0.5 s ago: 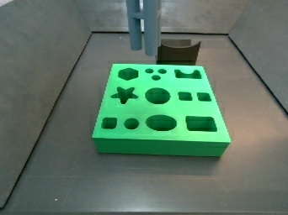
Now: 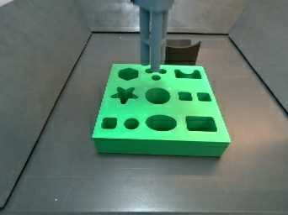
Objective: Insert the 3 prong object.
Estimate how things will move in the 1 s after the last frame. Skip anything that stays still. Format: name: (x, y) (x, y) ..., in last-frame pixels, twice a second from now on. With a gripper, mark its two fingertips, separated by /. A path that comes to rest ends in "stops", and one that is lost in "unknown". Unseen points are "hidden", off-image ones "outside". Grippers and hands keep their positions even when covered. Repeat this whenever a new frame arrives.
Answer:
blue-gray three-prong peg: (153, 25) (152, 33) (158, 36)
robot gripper: (132, 2)/(174, 4) (133, 22)/(170, 25) (139, 24)/(176, 26)

